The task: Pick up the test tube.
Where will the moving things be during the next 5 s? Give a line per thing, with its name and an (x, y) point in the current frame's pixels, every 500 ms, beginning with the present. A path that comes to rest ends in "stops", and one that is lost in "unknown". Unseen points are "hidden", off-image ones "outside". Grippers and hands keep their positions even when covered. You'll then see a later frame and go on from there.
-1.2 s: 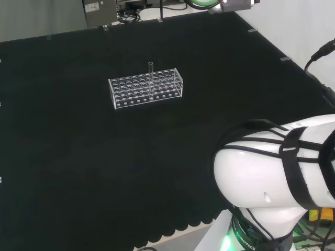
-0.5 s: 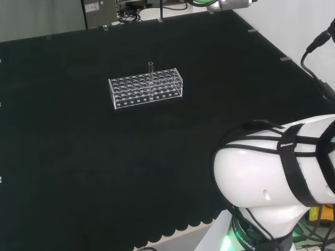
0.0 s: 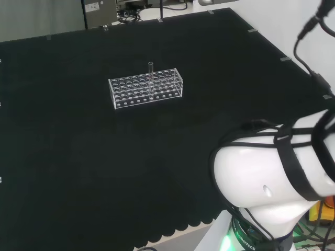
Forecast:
robot's hand: outside outside outside (135, 6) (144, 33) (151, 52) (153, 60) (150, 61) (149, 68) (149, 72) (149, 72)

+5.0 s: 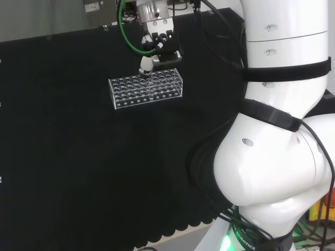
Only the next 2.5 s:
clear glass test tube: (151, 81) (151, 81) (150, 75) (150, 68) (153, 56) (154, 37)
robot's hand: (149, 72) (149, 72) (143, 70) (143, 59) (144, 46) (144, 26)

